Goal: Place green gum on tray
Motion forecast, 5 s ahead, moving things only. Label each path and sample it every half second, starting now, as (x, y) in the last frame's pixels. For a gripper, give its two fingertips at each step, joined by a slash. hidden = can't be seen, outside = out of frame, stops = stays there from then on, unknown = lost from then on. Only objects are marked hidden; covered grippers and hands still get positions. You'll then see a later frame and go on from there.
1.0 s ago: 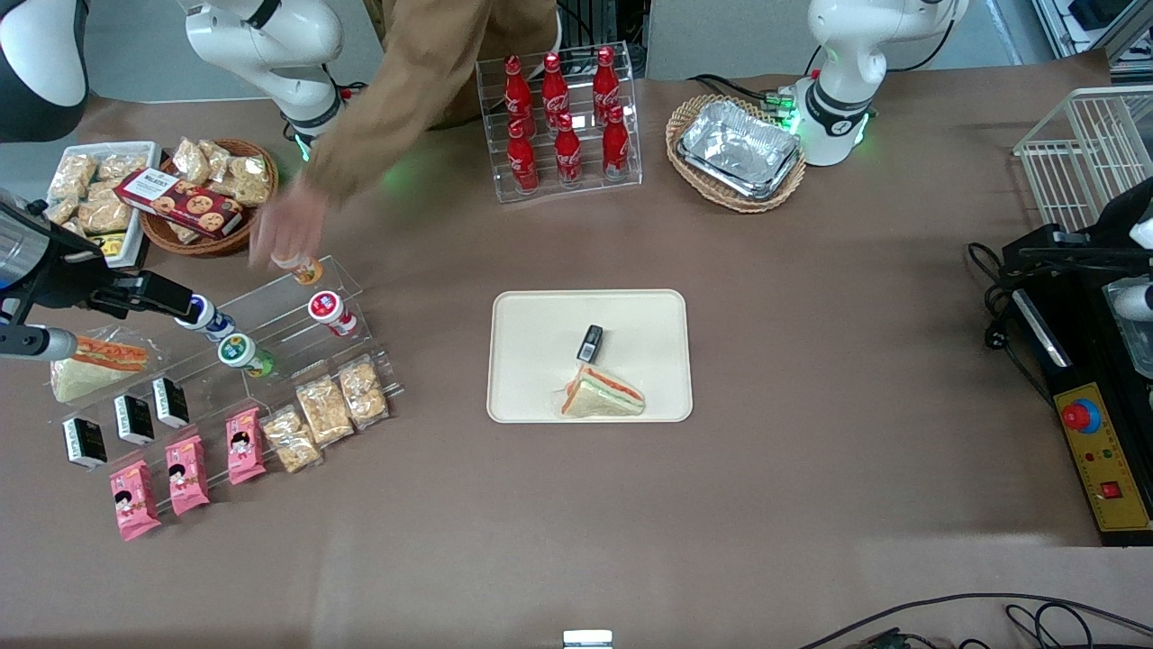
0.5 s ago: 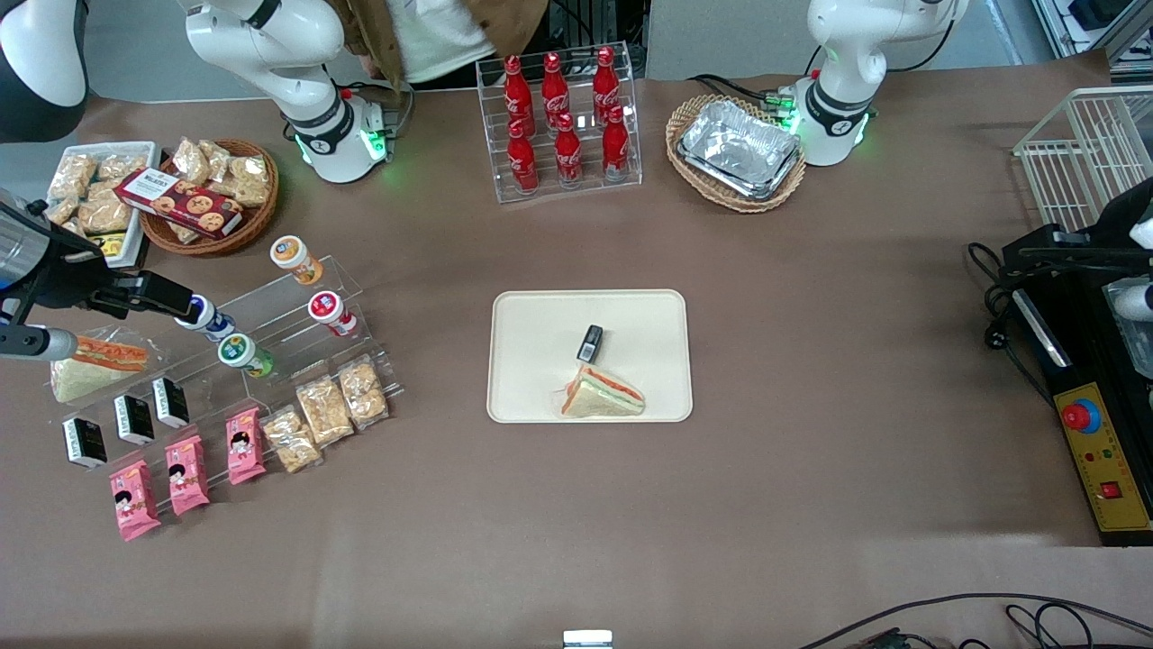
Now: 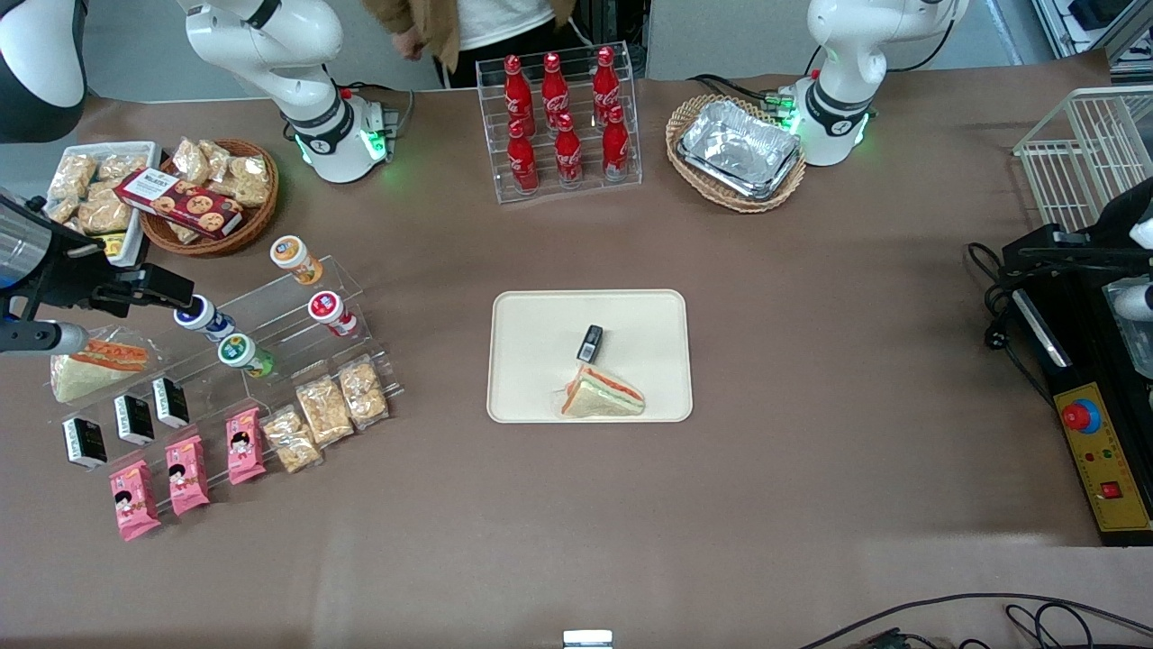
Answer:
green gum bottle: (245, 355) (245, 355) (245, 355) (245, 355) (245, 355) (245, 355) (239, 355) (210, 352) (172, 327) (243, 284) (369, 261)
gripper: (133, 310)/(198, 308) (152, 283)/(215, 280) (170, 301)/(227, 292) (196, 323)/(250, 308) (205, 351)/(256, 332) (218, 364)/(266, 344) (233, 361)/(260, 348) (197, 357)/(224, 345) (139, 328)/(171, 314) (224, 271)/(258, 263) (354, 251)/(387, 250)

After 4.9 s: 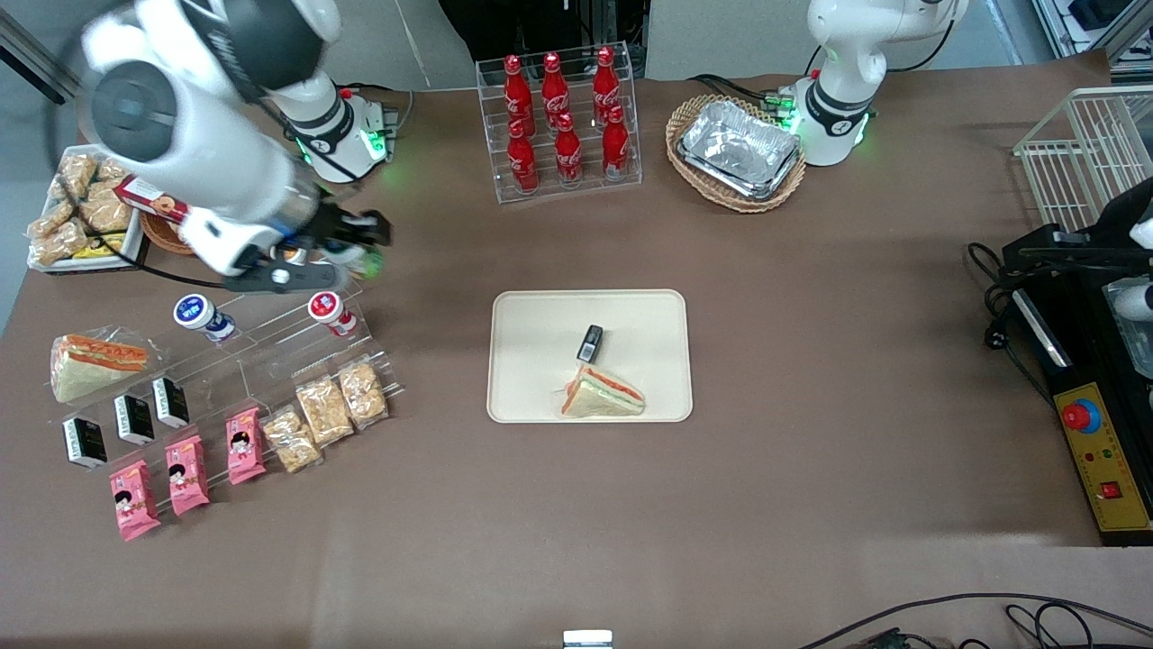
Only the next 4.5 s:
green gum bottle: (358, 258) (452, 284) (490, 301) (529, 319) hidden hidden (533, 324) stops
gripper: (341, 248)/(374, 246) (441, 271)/(469, 273) (489, 300)/(515, 303) (515, 317)/(538, 319) (524, 320)/(548, 322) (520, 321)/(556, 323) (490, 322)/(539, 324) (378, 308)/(436, 311) (247, 306)/(308, 305) unknown

